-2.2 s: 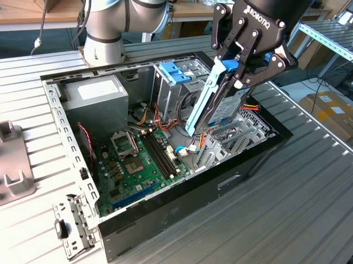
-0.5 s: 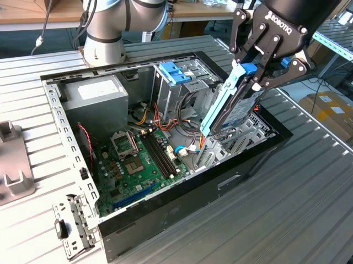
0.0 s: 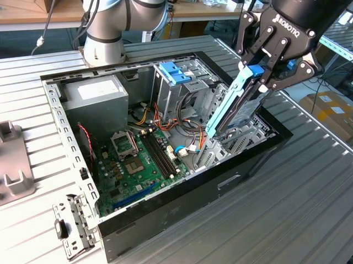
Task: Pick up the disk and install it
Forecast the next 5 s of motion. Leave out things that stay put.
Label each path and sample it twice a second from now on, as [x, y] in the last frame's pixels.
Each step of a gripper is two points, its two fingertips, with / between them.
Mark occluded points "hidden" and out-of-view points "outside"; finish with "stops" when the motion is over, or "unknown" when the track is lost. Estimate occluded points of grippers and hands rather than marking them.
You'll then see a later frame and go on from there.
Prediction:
gripper: [242, 85]/[252, 97] [243, 85]/[254, 96] [244, 85]/[254, 96] [244, 85]/[255, 96] [245, 85]/[255, 96] [246, 85]/[257, 96] [247, 85]/[257, 96] stops

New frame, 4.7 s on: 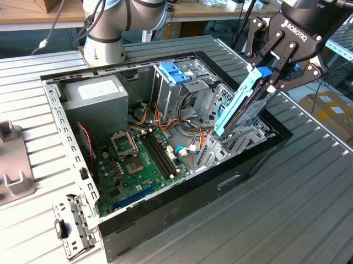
hard disk in blue caddy: [254, 98] [253, 99] [253, 100] [252, 101] [252, 101] [251, 101] stops
gripper: [250, 86]/[260, 96] [249, 86]/[259, 96] [249, 88]/[259, 98] [249, 89]/[259, 99] [249, 90]/[258, 100] [247, 90]/[257, 100] stops

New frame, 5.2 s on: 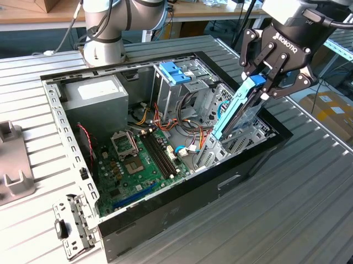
gripper: [245, 92]/[255, 102] [244, 94]/[254, 104] [244, 95]/[253, 105] [244, 95]/[253, 105] [244, 95]/[253, 105] [244, 95]/[253, 105] [244, 95]/[254, 105] [244, 95]/[254, 106] [244, 96]/[254, 106] [244, 97]/[253, 107] [243, 99]/[252, 109]

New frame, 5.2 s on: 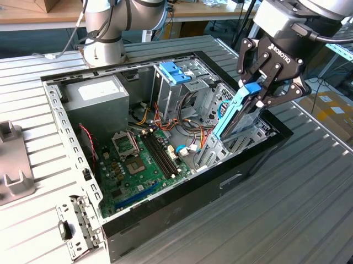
hard disk in blue caddy: [247, 109] [247, 110] [246, 110] [246, 111] [246, 111] [245, 112] [245, 112] [231, 133] [226, 141] stops
gripper: [242, 99]/[251, 109] [242, 100]/[251, 110] [242, 100]/[251, 111] [242, 101]/[251, 111] [241, 101]/[250, 111] [241, 102]/[250, 112] [241, 102]/[250, 112] [244, 108]/[245, 109] stops

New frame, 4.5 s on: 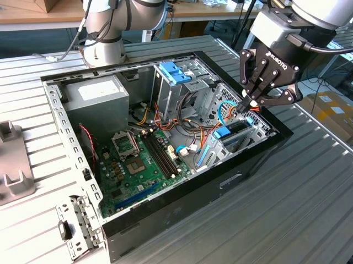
gripper: [245, 108]/[246, 108] [245, 108]/[246, 108] [251, 106]/[251, 106] [258, 103]/[258, 104] [262, 103]/[262, 104] [263, 103]/[263, 103] [263, 103]/[263, 103] [263, 103]/[263, 103] [262, 102]/[264, 104] [259, 99]/[268, 108] [260, 98]/[268, 108]

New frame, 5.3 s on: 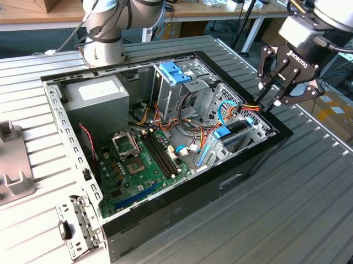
gripper: [260, 98]/[269, 107] [262, 99]/[271, 108] [264, 99]/[272, 108] [264, 100]/[273, 108] [264, 100]/[273, 108] [264, 100]/[274, 108] [264, 101]/[274, 108] [264, 101]/[275, 108] [264, 102]/[275, 108] stops

